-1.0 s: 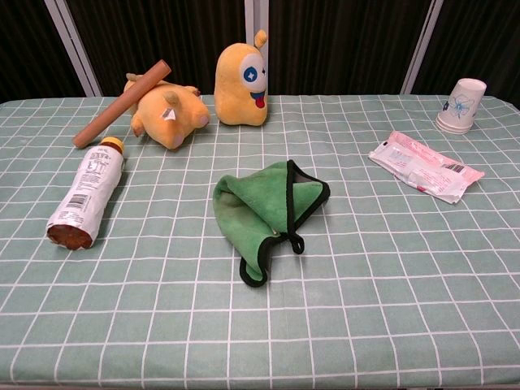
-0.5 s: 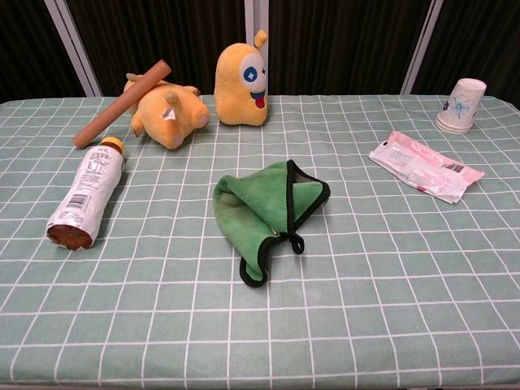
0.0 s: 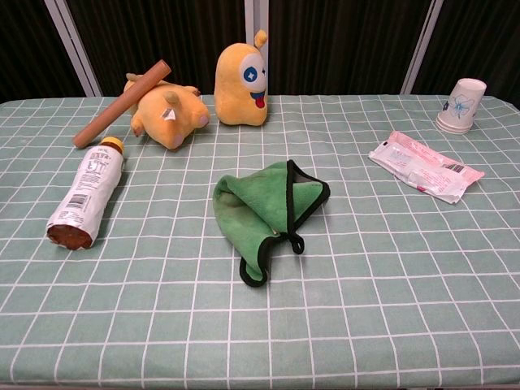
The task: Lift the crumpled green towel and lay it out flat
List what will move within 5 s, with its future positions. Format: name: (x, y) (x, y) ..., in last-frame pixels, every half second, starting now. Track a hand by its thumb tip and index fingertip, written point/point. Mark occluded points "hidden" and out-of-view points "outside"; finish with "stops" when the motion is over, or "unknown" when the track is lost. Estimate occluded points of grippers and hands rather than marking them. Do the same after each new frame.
green towel with black trim: (265, 211) (265, 211) (265, 211) (265, 211) (259, 211) (259, 211) (260, 206) (265, 173) (290, 103) (253, 112) (227, 112)
left robot hand: outside outside outside outside outside outside outside (14, 137)/(24, 71) (46, 141)/(62, 82) (81, 165)/(77, 127) (122, 184)/(105, 154)
right robot hand: outside (394, 196)/(356, 149) (324, 214)/(284, 181) (295, 223)/(253, 193) (269, 214)/(240, 197) (252, 206)/(244, 201) (248, 166)/(245, 163) (247, 73)/(241, 71) outside (222, 7)/(215, 4) (196, 2)/(190, 1)

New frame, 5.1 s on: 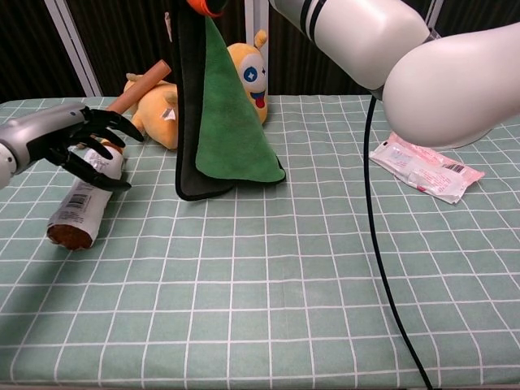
green towel with black trim: (223, 110) (209, 102) (207, 103) (207, 106) (210, 97) (219, 71) (225, 94) (219, 153) (226, 199) (232, 226) (232, 244)
left robot hand: (130, 187)/(111, 158) (155, 181)/(140, 154) (156, 172)/(149, 150) (148, 162)/(151, 151) (110, 115)/(116, 103) (114, 41)/(120, 31) (98, 67)/(101, 56) (77, 147)/(75, 134) (80, 213)/(84, 197) (104, 241)/(111, 192) (95, 235)/(94, 160)
right robot hand: (189, 1)/(184, 0) (192, 0)/(181, 0) (194, 0)/(182, 0) (195, 1)/(185, 0) (262, 0)/(252, 0) outside outside (310, 103)/(307, 97) (320, 170)/(314, 166) (324, 218)/(310, 179) (394, 189)/(371, 110)

